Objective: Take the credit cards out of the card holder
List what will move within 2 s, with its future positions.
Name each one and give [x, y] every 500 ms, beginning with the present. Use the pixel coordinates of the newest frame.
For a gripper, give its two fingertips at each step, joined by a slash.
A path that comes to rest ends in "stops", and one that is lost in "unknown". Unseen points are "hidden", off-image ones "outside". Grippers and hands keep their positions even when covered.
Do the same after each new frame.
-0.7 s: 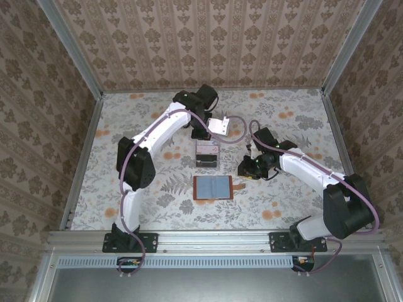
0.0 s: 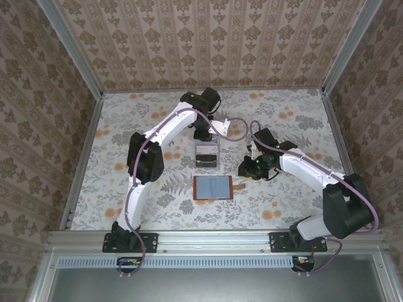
robot's left gripper: [208, 138]/[208, 140] [206, 130]/[206, 137] [170, 132]/[183, 150] [123, 151]/[145, 154] [124, 144]/[146, 145]
robot's right gripper: [240, 175]/[244, 176] [243, 172]/[248, 174] [260, 150]/[283, 153] [277, 145]/[298, 149] [270, 140]/[291, 141]

